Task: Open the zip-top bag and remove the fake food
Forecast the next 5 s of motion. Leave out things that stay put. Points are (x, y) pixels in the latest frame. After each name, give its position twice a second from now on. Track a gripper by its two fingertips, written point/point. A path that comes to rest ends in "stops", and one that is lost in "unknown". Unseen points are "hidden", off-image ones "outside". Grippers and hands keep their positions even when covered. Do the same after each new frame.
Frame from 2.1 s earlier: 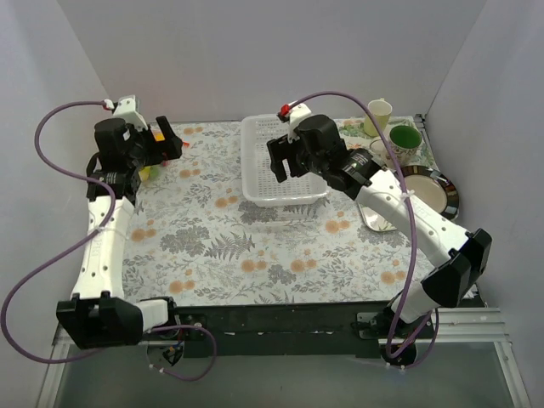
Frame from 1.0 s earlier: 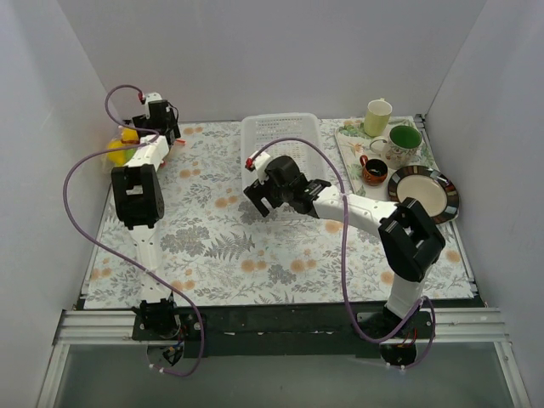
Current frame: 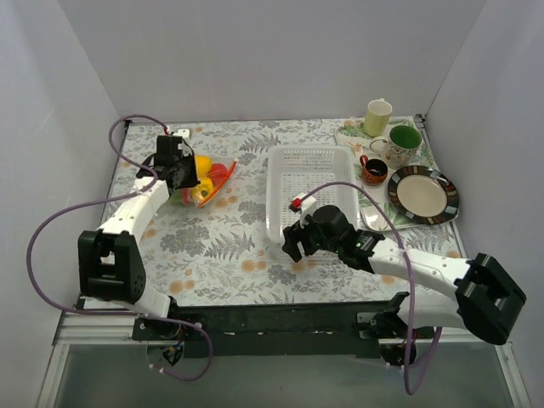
clear zip-top bag of fake food: (202, 181) (207, 217) (220, 237) (232, 252) (236, 257) (238, 257) (237, 254) (235, 249) (238, 251) (240, 249) (242, 248)
white perforated plastic basket: (311, 193) (321, 211) (323, 215) stops
robot's left gripper: (195, 180)/(196, 179) (199, 195)/(200, 195) (212, 204)/(213, 204) (222, 213)/(223, 215) (224, 225)/(227, 229) (230, 232)/(232, 235) (228, 234)/(230, 235) (220, 222)/(221, 223) (214, 236)/(214, 237) stops
robot's right gripper: (283, 248)/(299, 234) (296, 269)/(314, 255) (258, 222)/(277, 200) (255, 237)/(265, 213) (273, 256)/(283, 232) (270, 263)/(284, 244) (263, 259)/(275, 239) (259, 252)/(267, 229) (262, 246)/(264, 233) (270, 240)/(277, 220) (276, 232)/(278, 229)

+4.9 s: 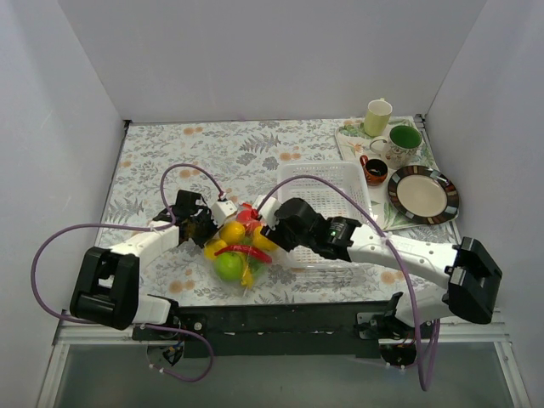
clear zip-top bag of fake food: (241, 247) (246, 248) (247, 248) (247, 248) (247, 246) (244, 240) (233, 205) (234, 192) (223, 212) (224, 219) (227, 221)
robot's left gripper: (212, 236)/(213, 237) (207, 192)/(229, 210) (212, 183)/(226, 186) (212, 194)/(226, 201) (211, 193)/(225, 202) (210, 193)/(224, 203) (195, 167)/(203, 175) (167, 181)/(171, 184) (181, 182)/(189, 202) (182, 176)/(190, 197) (192, 177)/(197, 192)
robot's right gripper: (275, 236)/(281, 224) (264, 221)/(264, 221) (248, 208)/(257, 195) (246, 211)/(258, 200) (258, 216)/(270, 208) (259, 223)/(259, 223) (231, 179)/(231, 179) (226, 181)/(226, 181) (219, 191)/(219, 191) (218, 201)/(218, 201) (219, 203)/(219, 203)

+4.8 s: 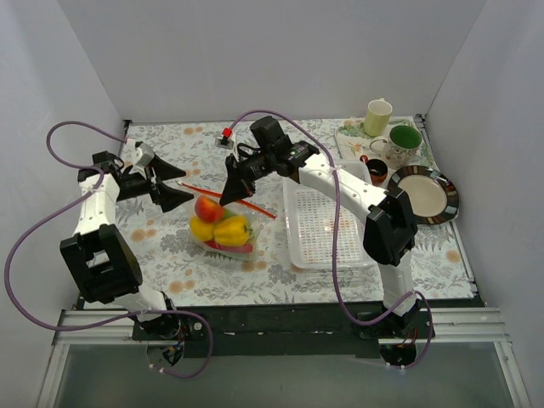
clear zip-top bag of fake food: (225, 222) (230, 220) (231, 217) (232, 215) (231, 215) (234, 212) stops
robot's left gripper: (186, 173)/(194, 195) (196, 182)/(199, 191) (199, 184)/(199, 185) (200, 184)/(200, 185) (200, 184)/(200, 185) (199, 178)/(206, 202) (207, 174)/(212, 201) (215, 183)/(217, 200) (215, 188)/(217, 200) (215, 187)/(215, 192) (215, 189)/(215, 190)
robot's right gripper: (219, 203)/(219, 203) (224, 200)/(224, 200) (226, 197)/(226, 196) (214, 186)/(219, 171) (204, 192)/(208, 179) (207, 186)/(207, 186) (215, 186)/(215, 186) (209, 193)/(209, 193) (217, 188)/(217, 188) (218, 191)/(218, 191) (220, 195)/(219, 183)

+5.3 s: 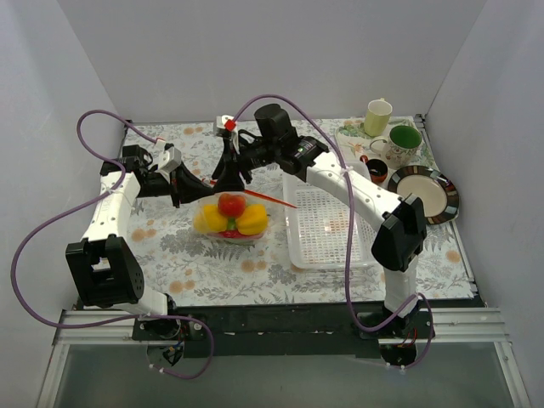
clear zip-top bag of fake food: (235, 212) (235, 212) (235, 212) (226, 209) (213, 201) (199, 196) (200, 207) (194, 209) stops
robot's left gripper: (215, 190)/(215, 191) (215, 191)/(215, 192) (215, 191)/(215, 192) (213, 183)/(213, 184) (198, 174)/(199, 175) (174, 162)/(174, 163) (176, 171)/(176, 172) (169, 155)/(176, 167) (182, 155)/(189, 171) (179, 164)/(185, 179) (180, 174)/(184, 187)
robot's right gripper: (211, 191)/(211, 179) (205, 184)/(205, 180) (205, 183)/(205, 181) (224, 187)/(224, 185) (240, 190)/(240, 189) (253, 202)/(254, 201) (239, 210)/(243, 201) (241, 207)/(245, 198) (242, 212)/(247, 203) stops

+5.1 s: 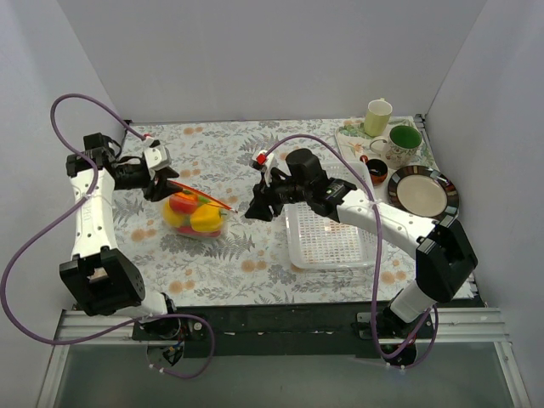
clear zip-top bag of fake food: (194, 209) (193, 209) (192, 208) (192, 208) (192, 208) (192, 208) (190, 203) (185, 188) (174, 159) (209, 226) (209, 226)
robot's left gripper: (179, 176)/(183, 188) (179, 175)/(180, 176) (165, 114)/(167, 117) (176, 159)/(181, 177) (180, 164)/(184, 183) (184, 182)/(188, 203) (182, 176)/(187, 200) (176, 176)/(177, 177) (171, 154)/(172, 155) (215, 230)/(221, 251) (192, 179)/(211, 194)
robot's right gripper: (245, 215)/(249, 205) (245, 214)/(249, 206) (245, 214)/(249, 206) (246, 217)/(250, 207) (247, 220)/(252, 209) (249, 223)/(254, 210) (251, 226)/(256, 213) (251, 226)/(255, 214) (251, 226)/(255, 214) (252, 225)/(257, 213) (240, 265)/(243, 254)

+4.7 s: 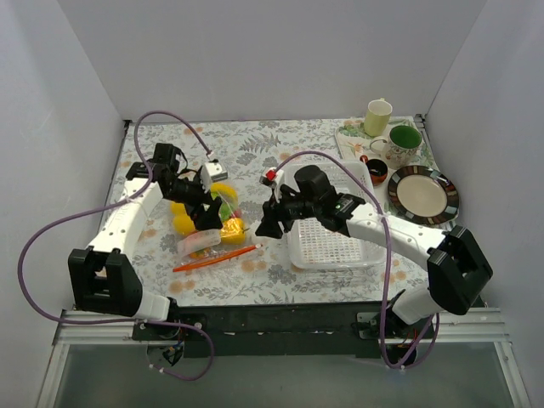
clear zip-top bag of fake food: (209, 226) (209, 226) (208, 229) (206, 233) (200, 235) (196, 236) stops
robot's left gripper: (213, 204)/(223, 226) (178, 183)/(199, 192) (182, 191)/(198, 198) (192, 207)/(193, 207) (178, 213)/(179, 214) stops
robot's right gripper: (255, 233)/(260, 222) (234, 266)/(238, 256) (226, 263)/(231, 254) (218, 264)/(224, 255) (218, 268)/(225, 257) (220, 268)/(229, 255) (223, 264)/(234, 248) (229, 259)/(230, 258) (227, 258)/(227, 258) (216, 253)/(216, 253) (217, 256)/(217, 256)

